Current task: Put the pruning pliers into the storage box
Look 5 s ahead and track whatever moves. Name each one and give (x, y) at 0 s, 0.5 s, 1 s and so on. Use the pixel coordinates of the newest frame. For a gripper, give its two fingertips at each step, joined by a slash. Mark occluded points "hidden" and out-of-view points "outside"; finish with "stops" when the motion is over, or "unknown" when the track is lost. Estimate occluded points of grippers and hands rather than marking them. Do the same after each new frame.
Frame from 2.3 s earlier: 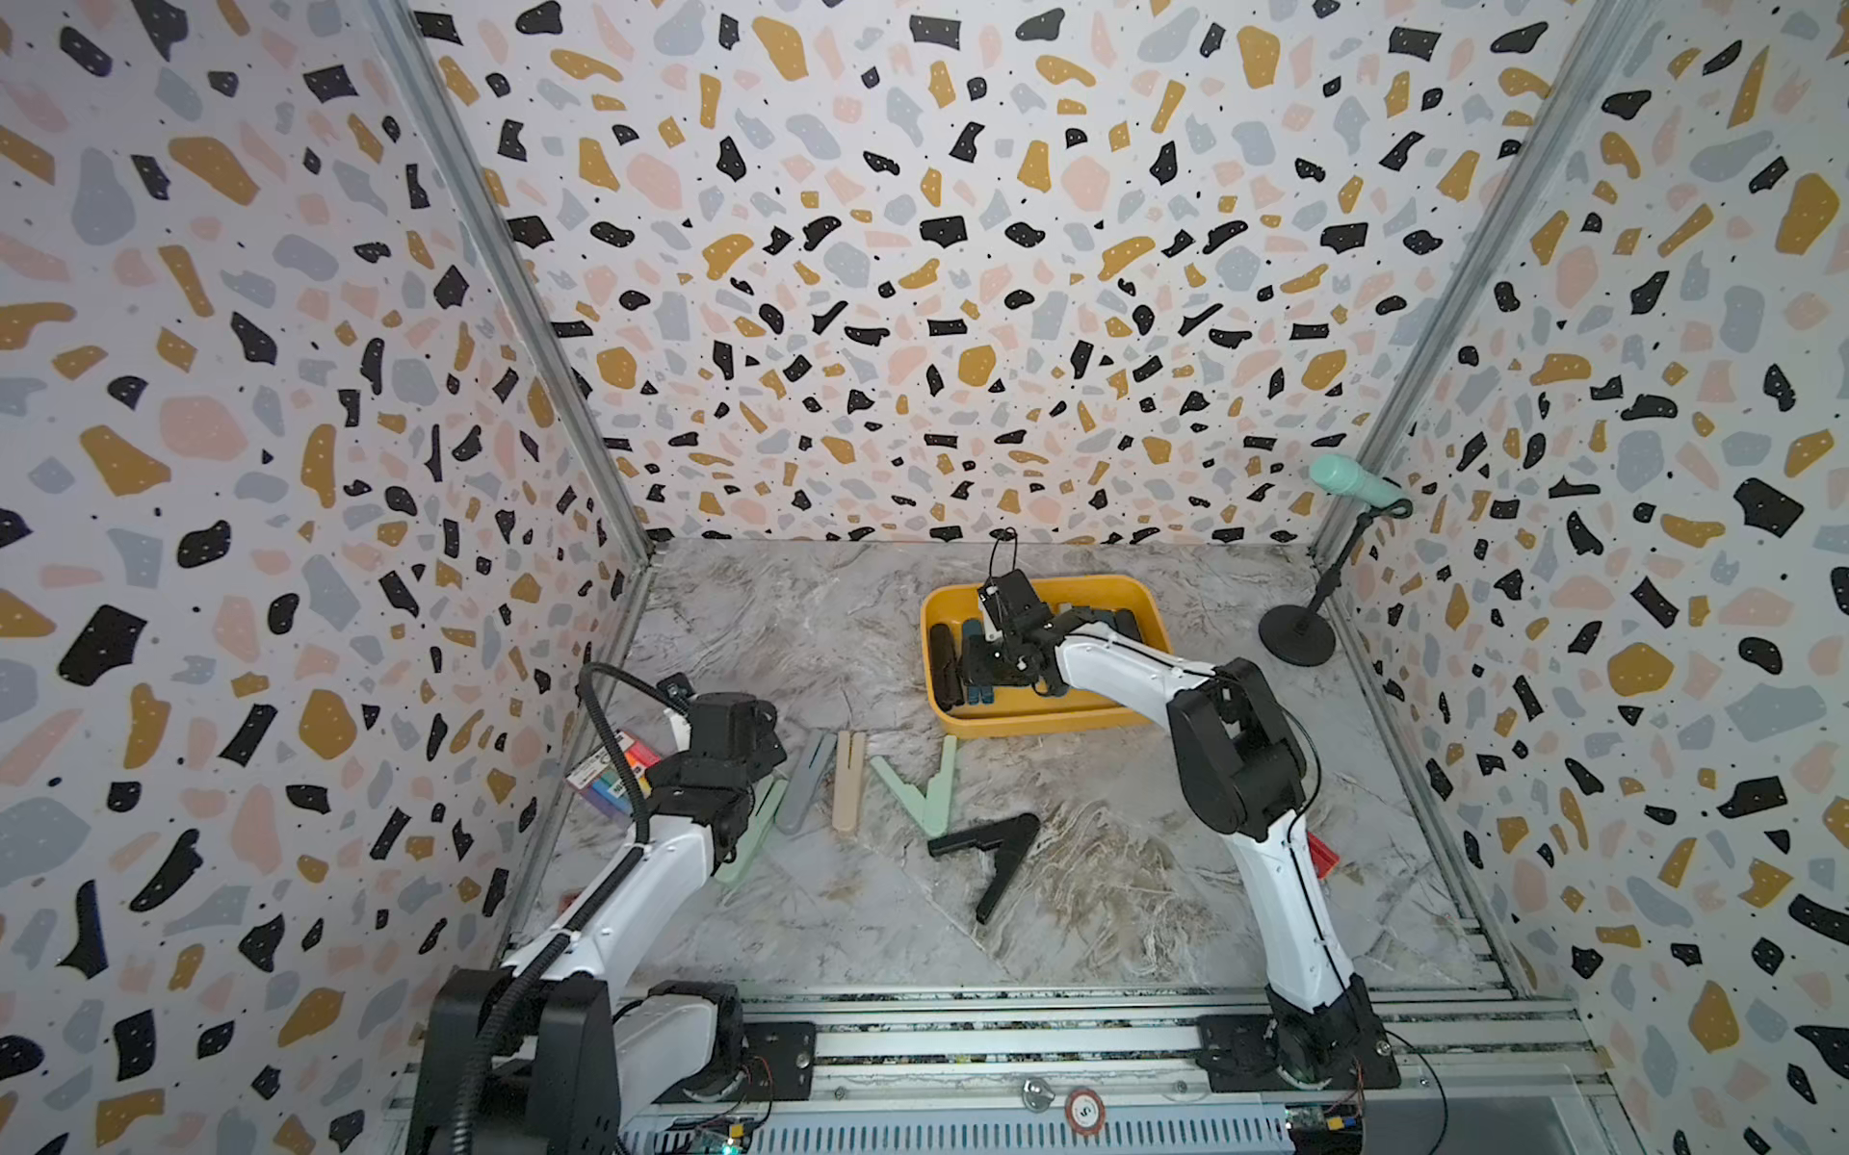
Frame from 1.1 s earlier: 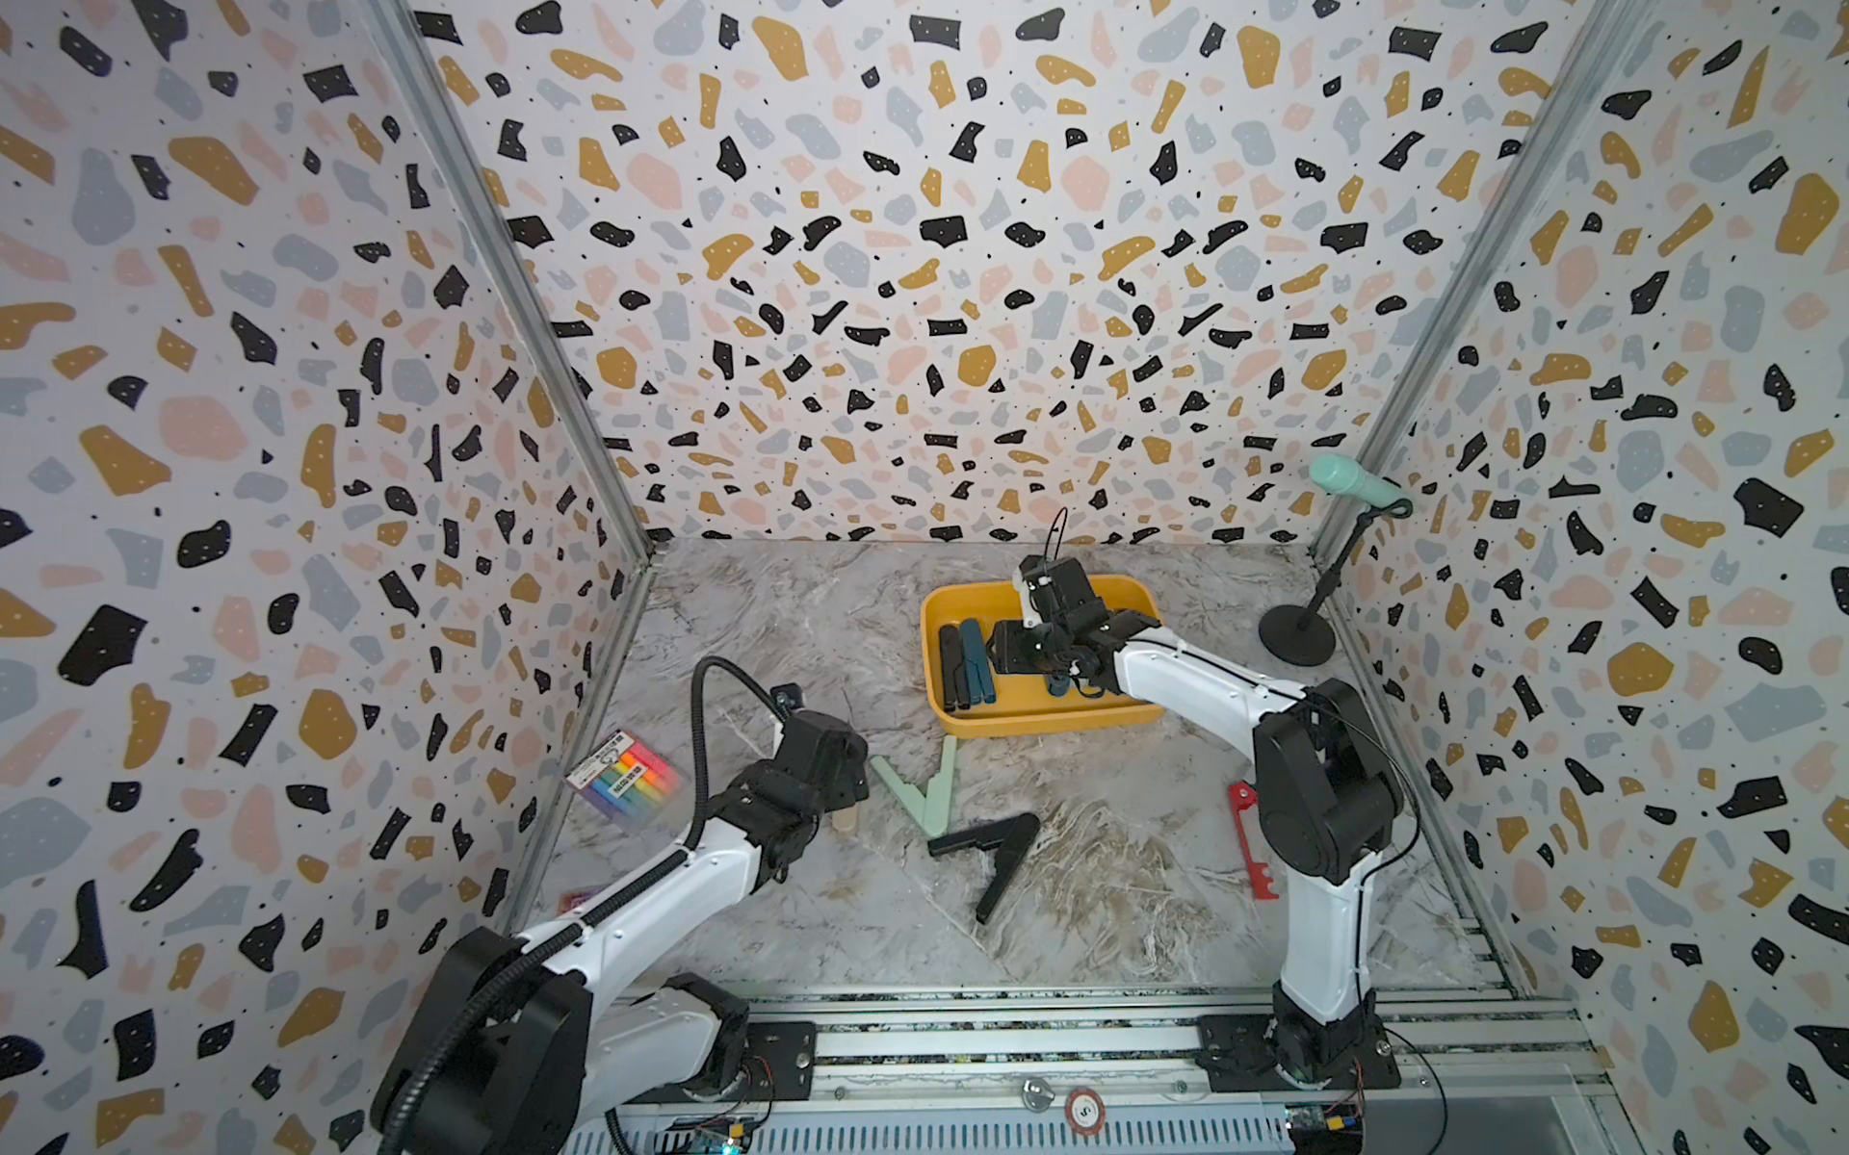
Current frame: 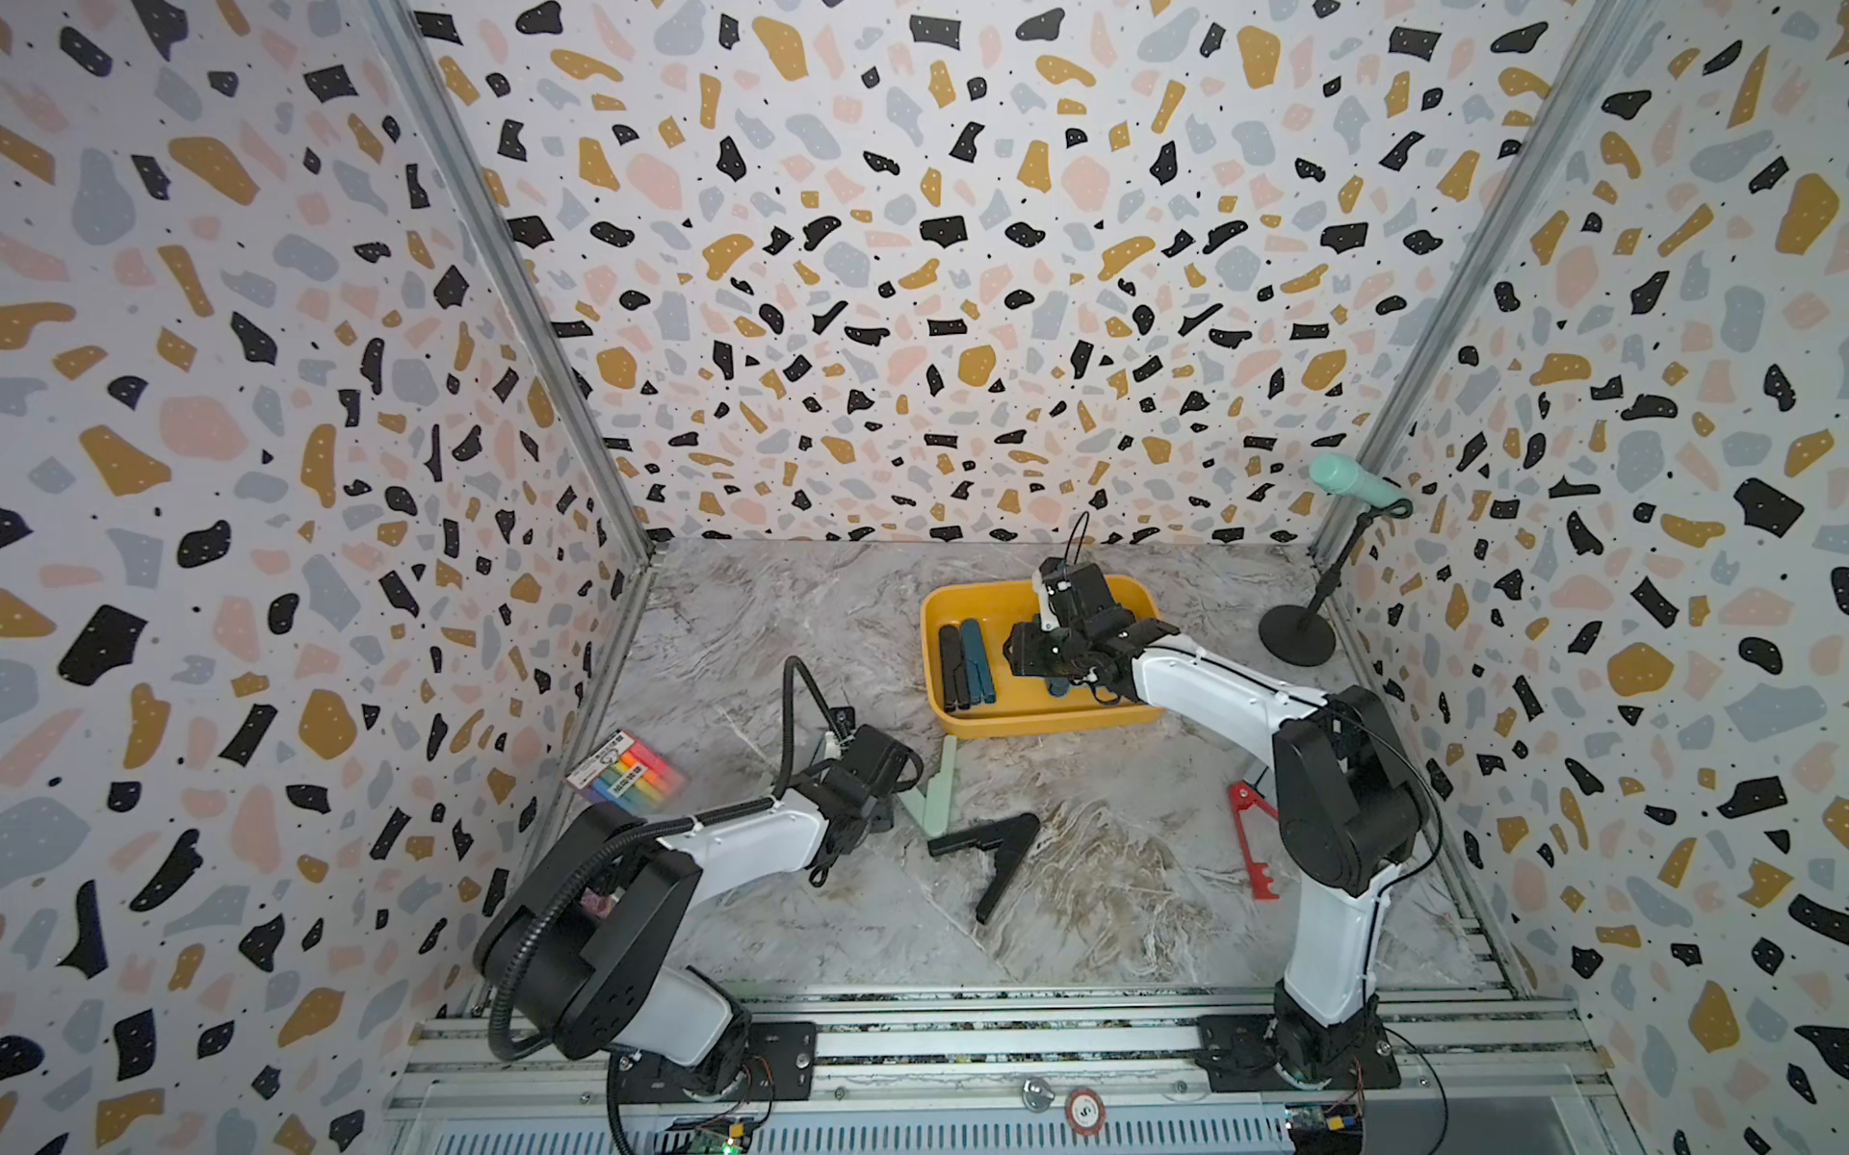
left gripper: (841, 791)/(875, 800) (839, 788)/(867, 794) (846, 777)/(866, 783) (891, 723)/(911, 729) (972, 660)/(992, 665) (1001, 657)/(1023, 659) (1020, 655)/(1043, 655) stops
right gripper: (1008, 653)/(1031, 644) (1013, 652)/(1036, 643) (1024, 648)/(1046, 638) (1075, 650)/(1091, 633) (1158, 665)/(1167, 639) (1183, 677)/(1191, 651) (1199, 684)/(1208, 658) stops

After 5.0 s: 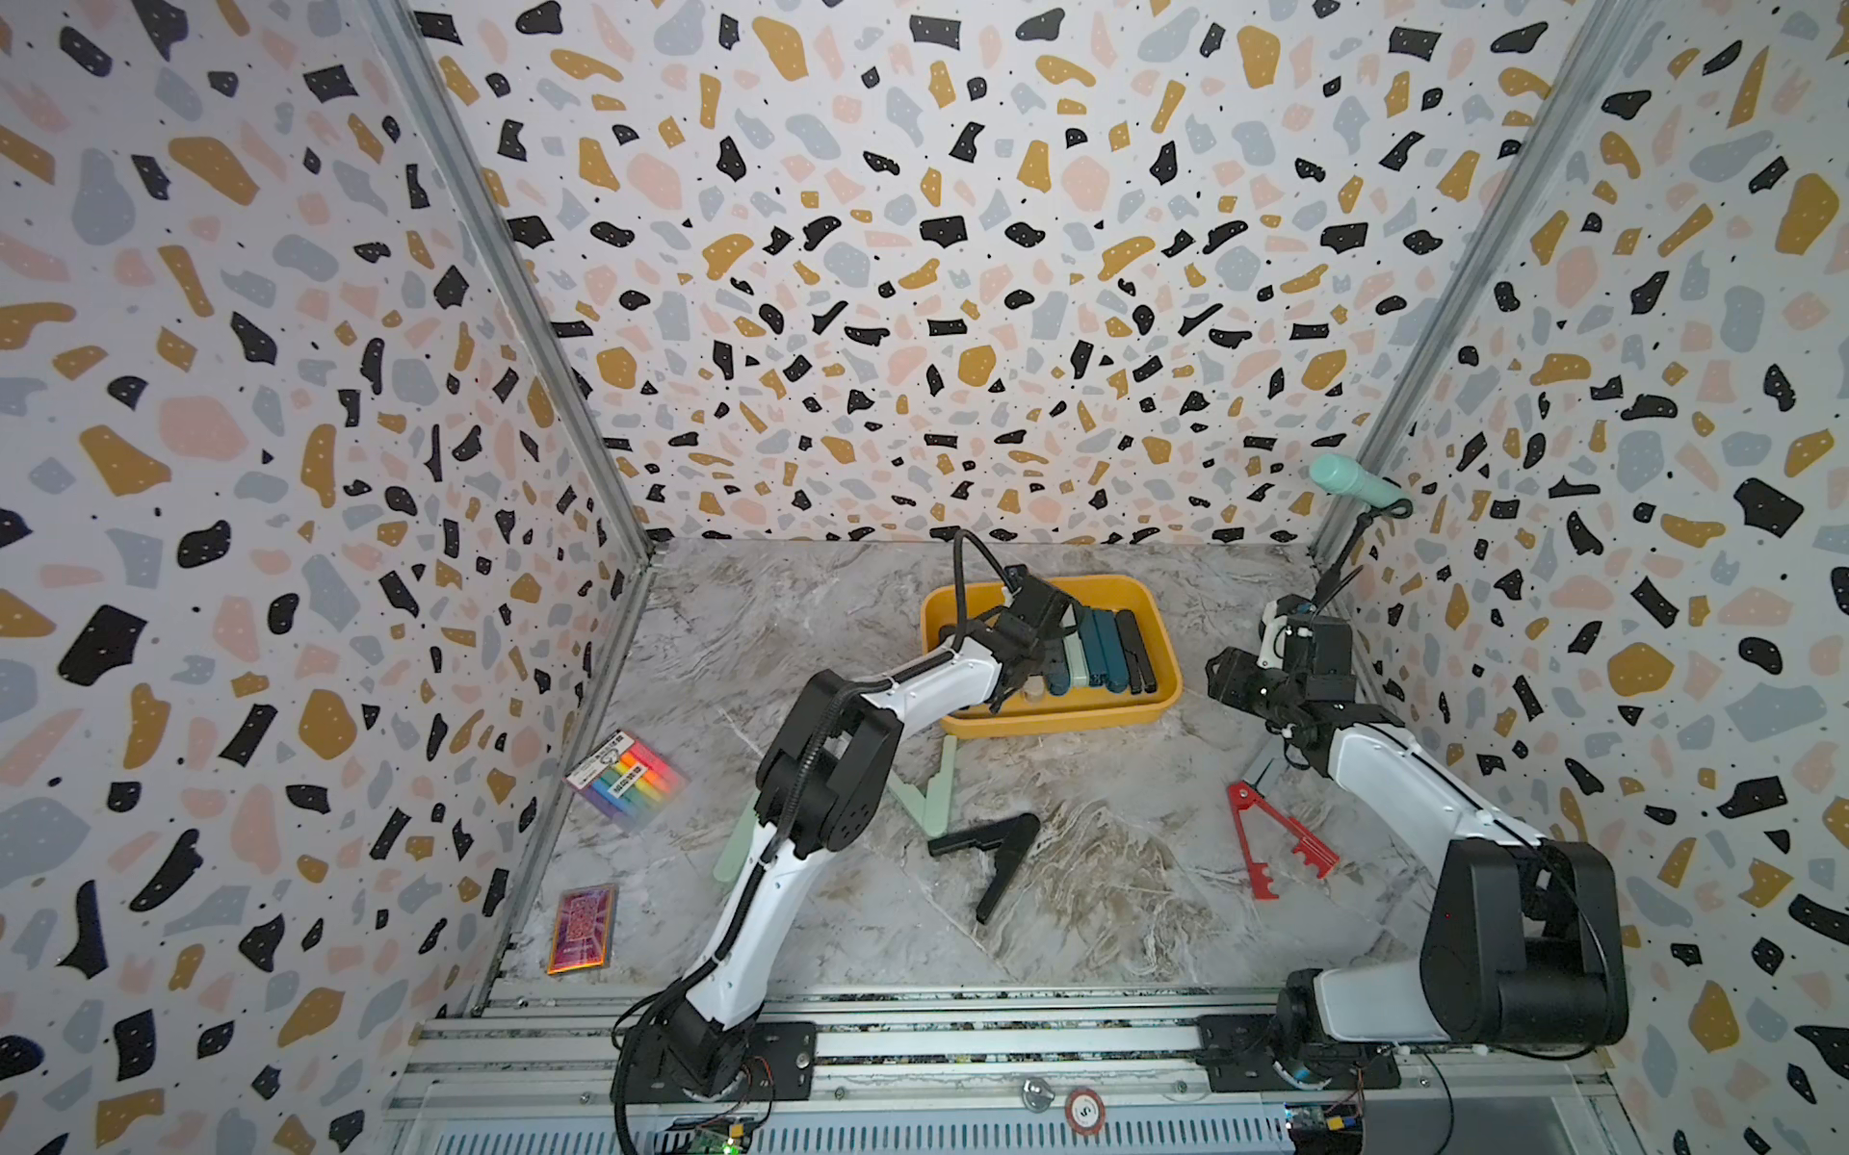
left gripper: (1014, 647)/(1049, 647) (986, 661)/(1020, 664) (920, 718)/(953, 725) (849, 736)/(881, 745) (826, 754)/(857, 762) (813, 767)/(845, 775) (807, 771)/(839, 779) (806, 771)/(828, 780) (811, 764)/(831, 772) (881, 653)/(901, 659) (985, 638)/(1005, 641)

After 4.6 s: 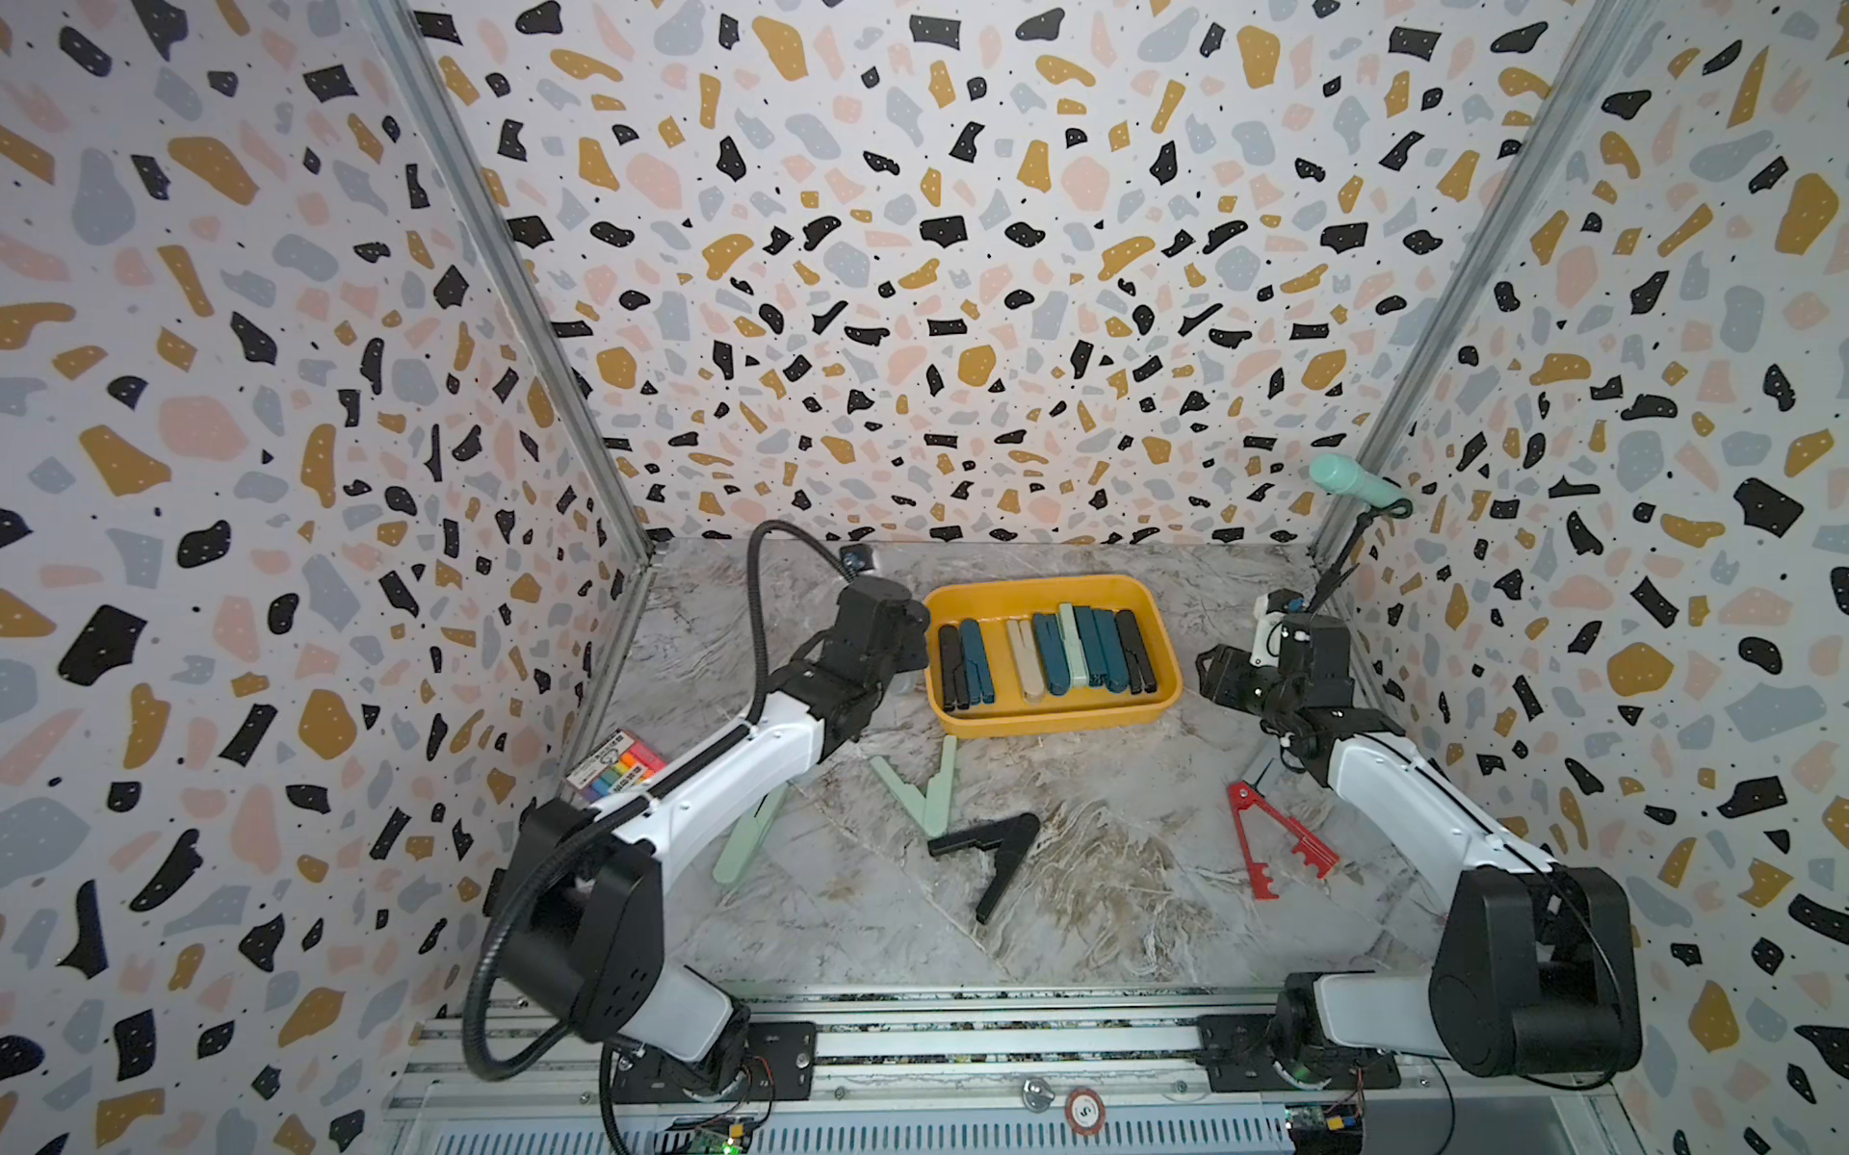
left gripper: (890, 638)/(910, 644) (1000, 638)/(1020, 641) (994, 653)/(1014, 653) (993, 655)/(1014, 655) (992, 656)/(1014, 656) (991, 658)/(1014, 658) (989, 658)/(1016, 658) (989, 652)/(1020, 652) (990, 640)/(1021, 641) (927, 667)/(959, 673) (833, 714)/(865, 722)
right gripper: (1199, 687)/(1208, 661) (1211, 693)/(1219, 667) (1211, 696)/(1219, 670) (1211, 696)/(1220, 670) (1212, 696)/(1221, 670) (1213, 696)/(1222, 670) (1217, 696)/(1226, 670) (1219, 696)/(1228, 670) (1217, 696)/(1225, 670) (1142, 739)/(1140, 713) (1034, 804)/(1021, 777)

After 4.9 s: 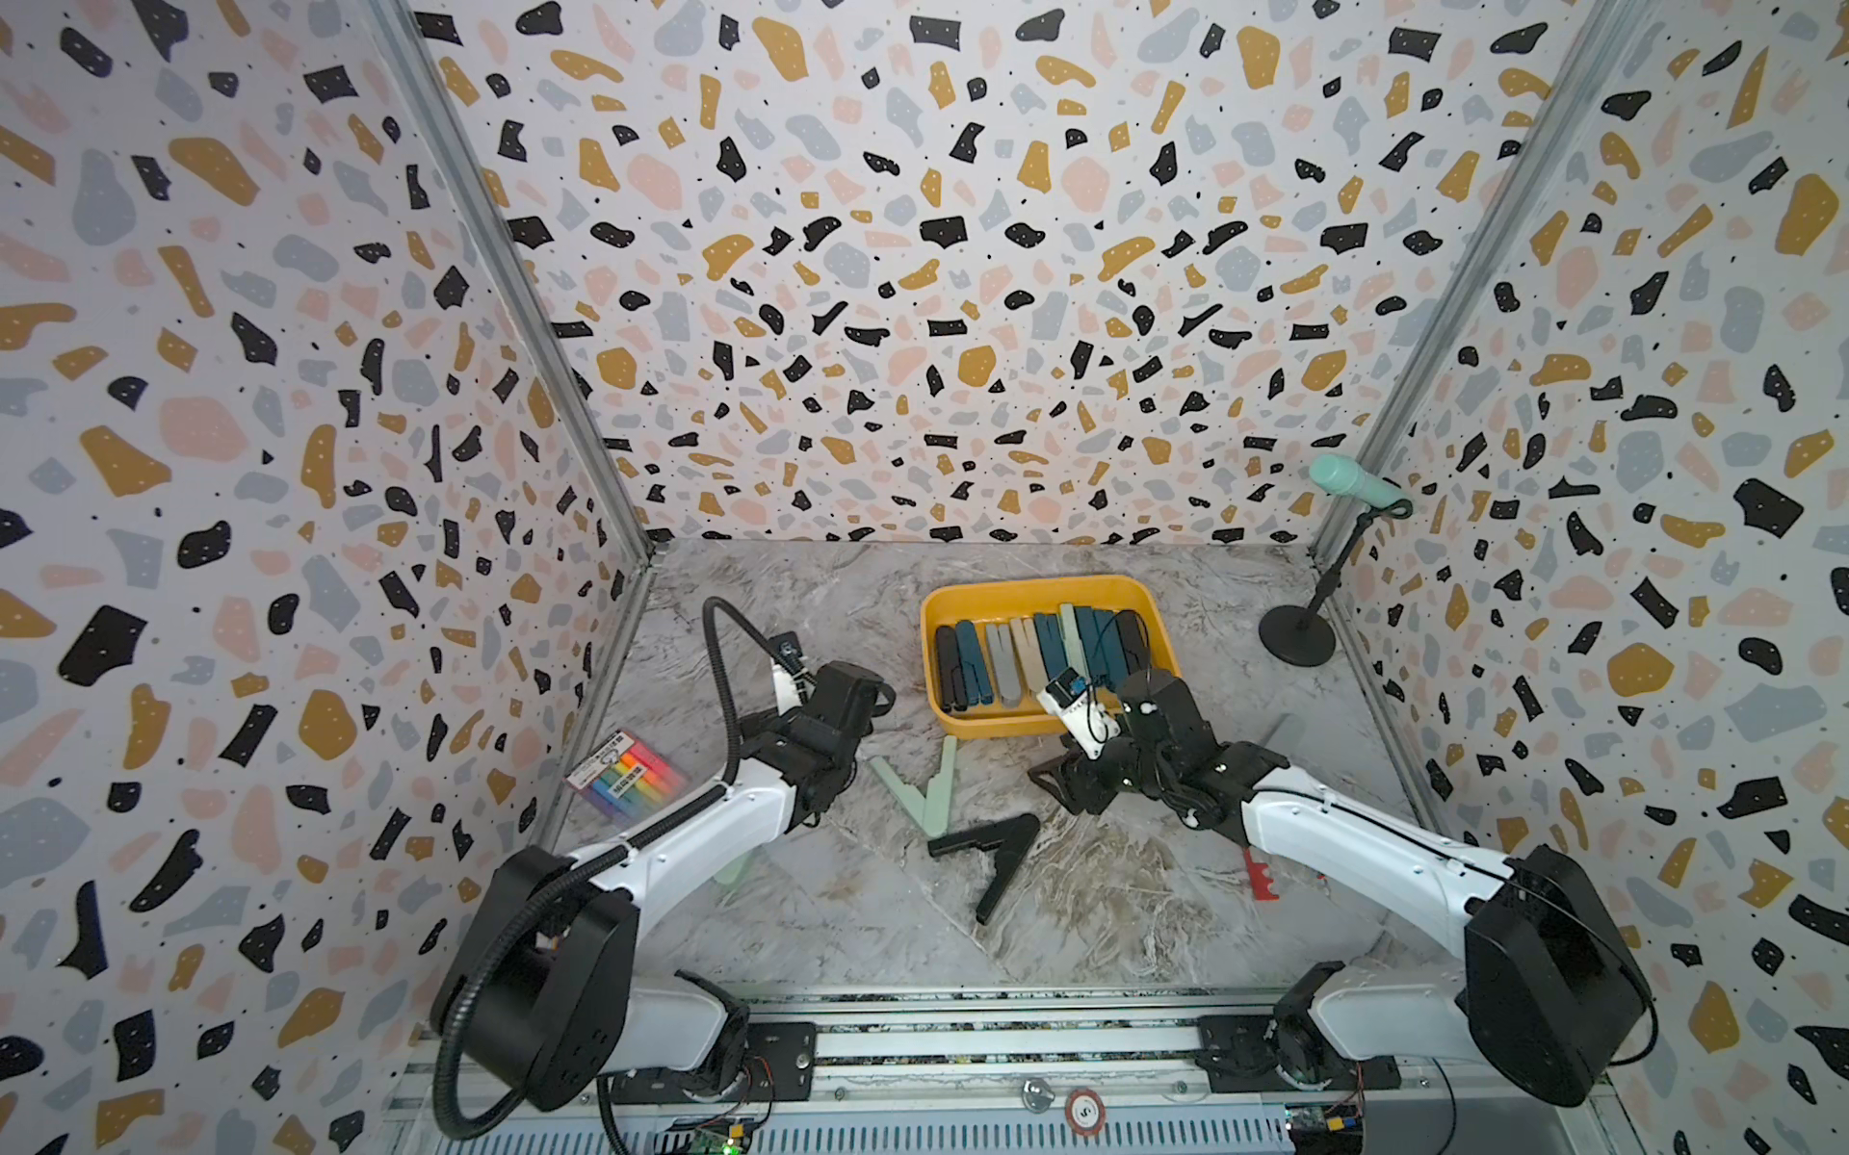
black pruning pliers: (991, 858) (991, 858) (998, 860) (1025, 860) (1061, 827) (1063, 815) (1061, 816) (1060, 817) (1059, 815) (1056, 810) (1079, 755)
left gripper: (846, 710)/(878, 719) (779, 727)/(813, 736) (761, 737)/(796, 746) stops
right gripper: (1046, 797)/(1031, 771) (988, 831)/(981, 802) (986, 851)/(985, 822) (1014, 852)/(1018, 826) (1054, 817)/(1051, 793) (1060, 804)/(1044, 775) (1062, 837)/(1043, 810) (1063, 852)/(1043, 826) (1062, 847)/(1044, 821) (1059, 834)/(1045, 810) (1078, 771)/(1079, 750)

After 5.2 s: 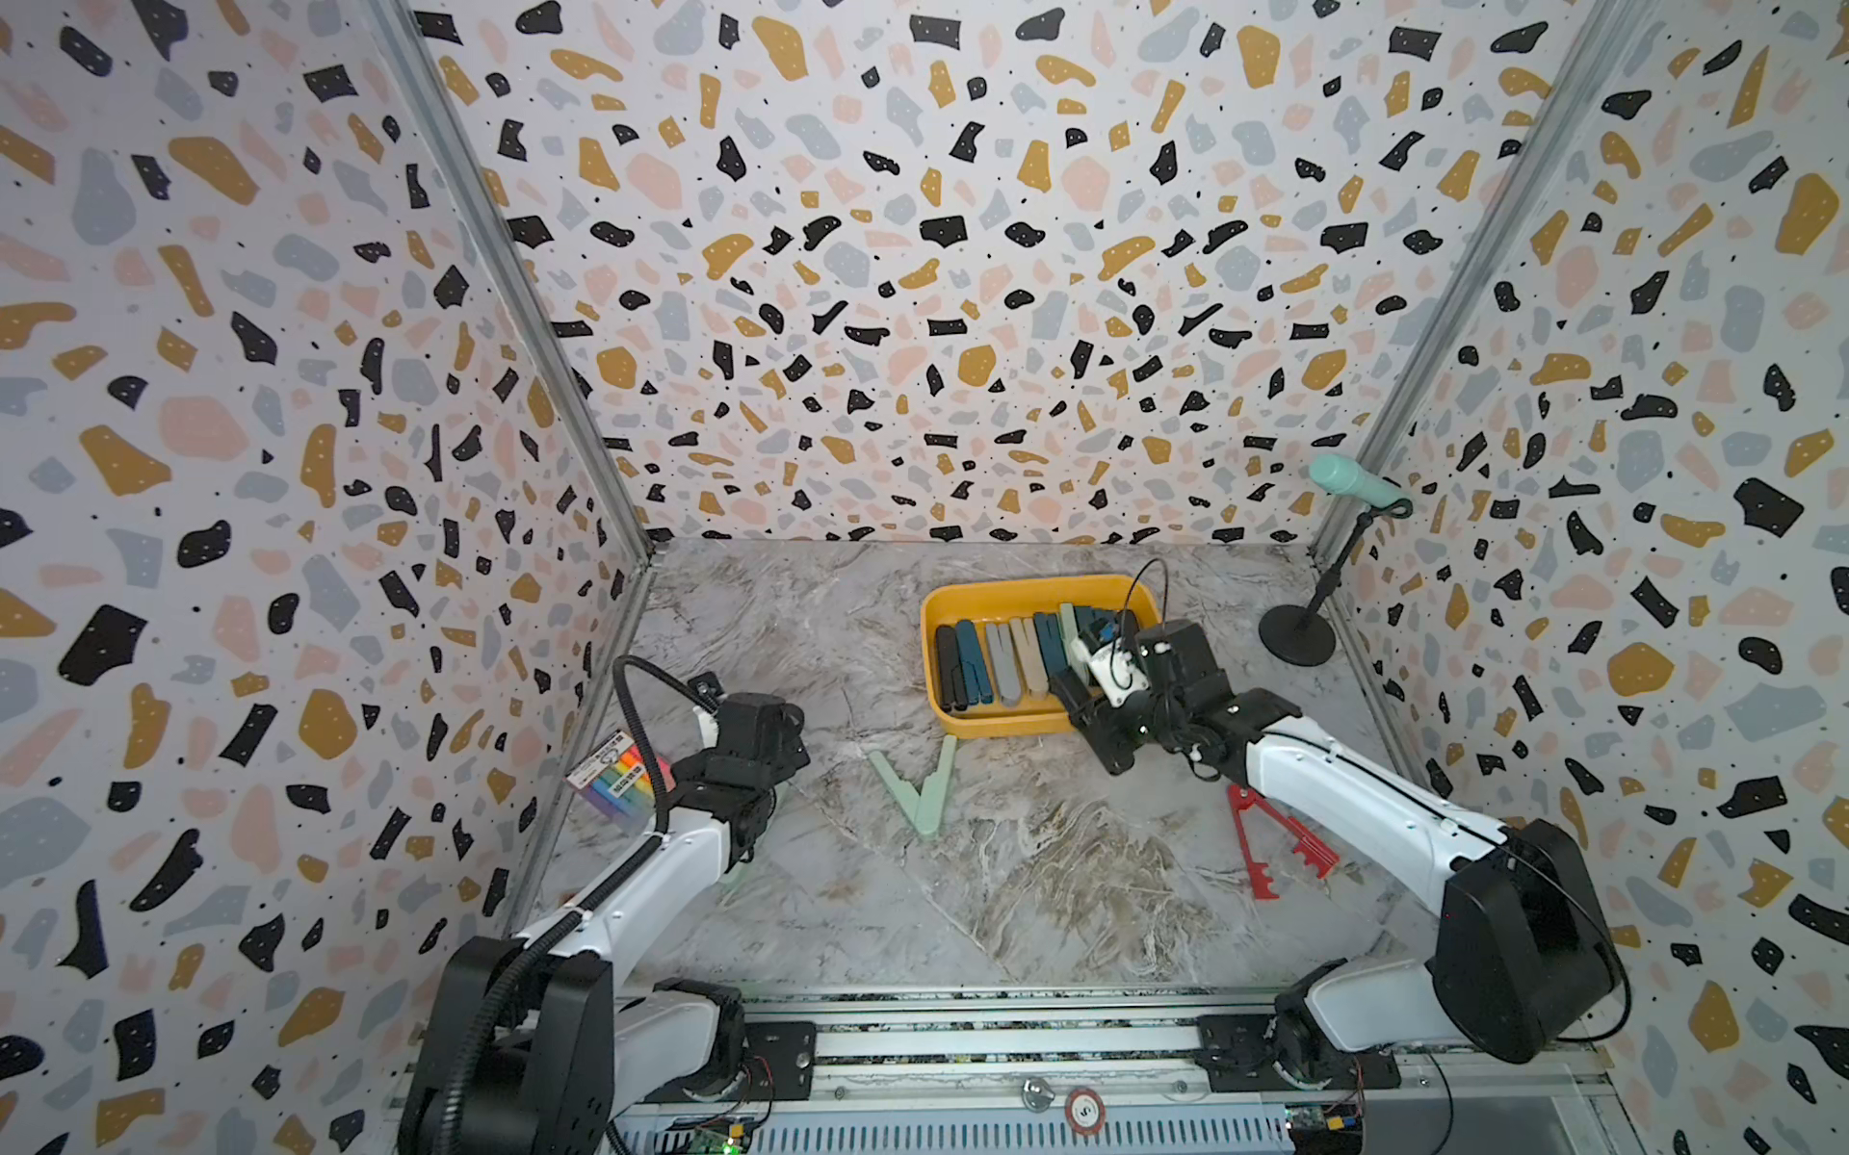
black pruning pliers: (1095, 719) (1121, 638) stops
left gripper: (768, 751)/(803, 759) (800, 759)/(835, 768) (830, 770)/(867, 782) (855, 775)/(893, 789) (879, 779)/(918, 797) (900, 784)/(941, 804) (909, 789)/(950, 811) stops
right gripper: (1092, 733)/(1101, 713) (1112, 644)/(1135, 638) (1115, 647)/(1138, 641) (1114, 648)/(1140, 642) (1113, 649)/(1142, 643) (1118, 650)/(1147, 642) (1147, 654)/(1164, 635) (1167, 655)/(1178, 631) (1182, 655)/(1191, 630) stops

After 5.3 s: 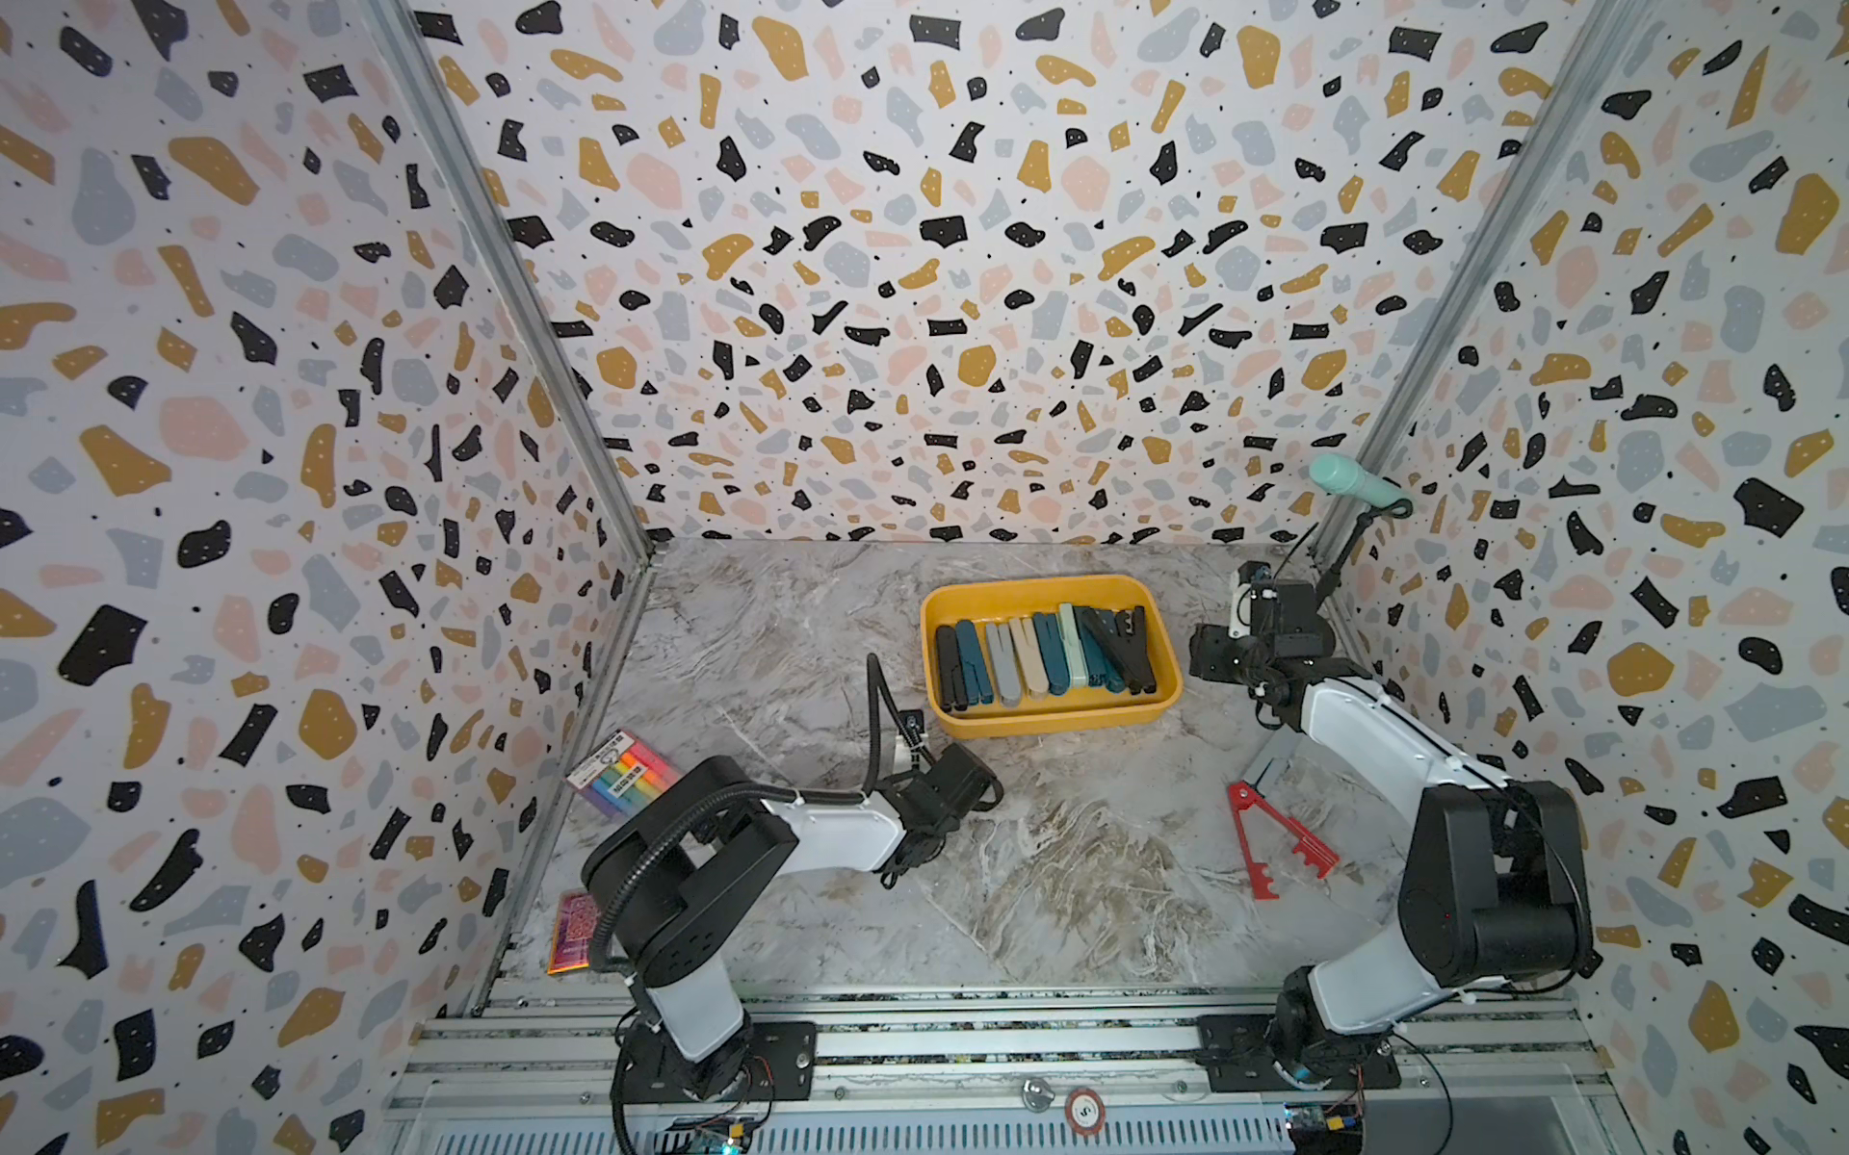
left gripper: (919, 800)/(942, 817) (913, 806)/(936, 820) (913, 803)/(936, 817) (930, 771)/(953, 783) (965, 679)/(988, 687) (976, 661)/(1000, 667) (968, 670)/(991, 676) (962, 672)/(990, 679) (957, 662)/(995, 670) (959, 641)/(998, 649) (911, 667)/(949, 677)

